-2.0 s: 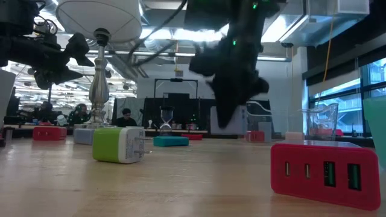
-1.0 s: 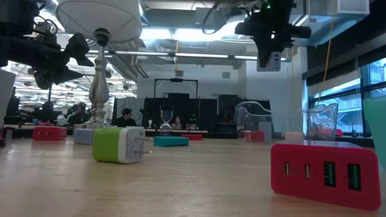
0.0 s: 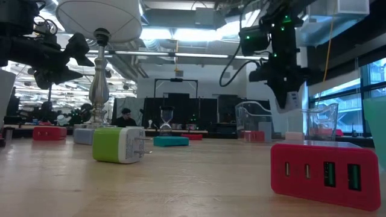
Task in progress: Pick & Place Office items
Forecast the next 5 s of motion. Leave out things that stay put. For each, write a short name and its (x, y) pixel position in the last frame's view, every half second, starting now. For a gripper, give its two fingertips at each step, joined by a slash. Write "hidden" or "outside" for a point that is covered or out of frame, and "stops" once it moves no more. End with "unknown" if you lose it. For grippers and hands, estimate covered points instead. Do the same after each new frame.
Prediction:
gray multi-port USB charger: (287, 102) (281, 104) (274, 111) (269, 113) (268, 114) (268, 114) (260, 114) (287, 133) (294, 137) stops
robot's right gripper: (283, 108)/(290, 107) (277, 110)/(283, 109) (268, 116)/(274, 116) (263, 117)/(270, 117) (263, 122)/(269, 121) (263, 121)/(269, 122) (257, 109)/(258, 109) (239, 83)/(250, 87) (222, 67)/(240, 76) (205, 57)/(224, 68) (193, 45)/(213, 61)

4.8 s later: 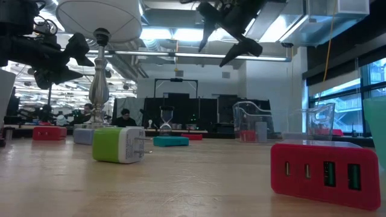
robot's right gripper: (200, 52)/(219, 66) (180, 26)/(198, 48) (170, 26)/(187, 43) (165, 61)/(186, 74) (168, 69)/(188, 79) (171, 72)/(188, 81) (168, 71)/(186, 81) (154, 83)/(174, 88) (157, 98)/(178, 101) (168, 93)/(188, 101) (165, 87)/(184, 94)

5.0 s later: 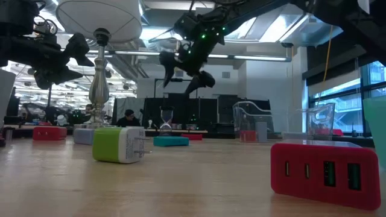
robot's right gripper: (165, 87)/(184, 94) (160, 93)/(178, 98) (156, 99)/(173, 100) (157, 101)/(174, 101) (157, 100)/(174, 100) (158, 81)/(176, 83) (153, 69)/(170, 74) (151, 60)/(168, 66) (151, 61)/(168, 66) (148, 59)/(164, 65) (148, 59)/(164, 66)

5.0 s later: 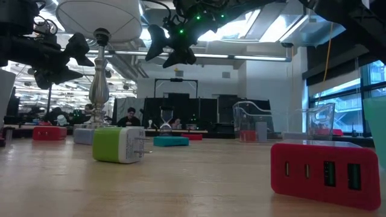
hourglass with black caps: (166, 122) (166, 122) (166, 122) (166, 122) (166, 122) hidden hidden hidden (175, 117) hidden hidden
robot's right gripper: (148, 59)/(164, 66) (148, 59)/(164, 66) (150, 65)/(163, 69) (177, 86)/(187, 92) (174, 87)/(175, 87) (159, 90)/(172, 96) (156, 106)/(172, 111) (162, 112)/(175, 114) (169, 115)/(177, 115) (175, 75)/(182, 79) (218, 14)/(222, 21)

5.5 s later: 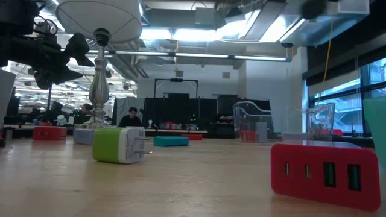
robot's right gripper: outside outside outside outside outside outside outside outside/(249, 15) (198, 21)/(209, 48) (179, 54)/(187, 68) outside/(149, 19)

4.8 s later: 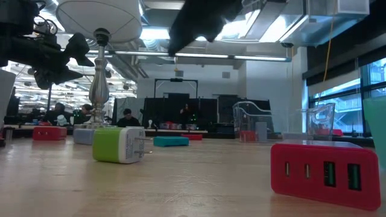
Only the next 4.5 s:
green and white wall charger: (119, 145) (119, 145) (119, 145) (119, 145) (119, 145) (119, 145) (121, 145) (124, 144) (151, 79) (199, 62)
robot's right gripper: (173, 38)/(172, 52) outside outside/(145, 19) (121, 95)/(149, 110) (113, 110)/(146, 130) (99, 100)/(146, 130) (93, 138)/(134, 148) (109, 142)/(126, 145) (124, 36)/(134, 49) (206, 70)/(212, 71)

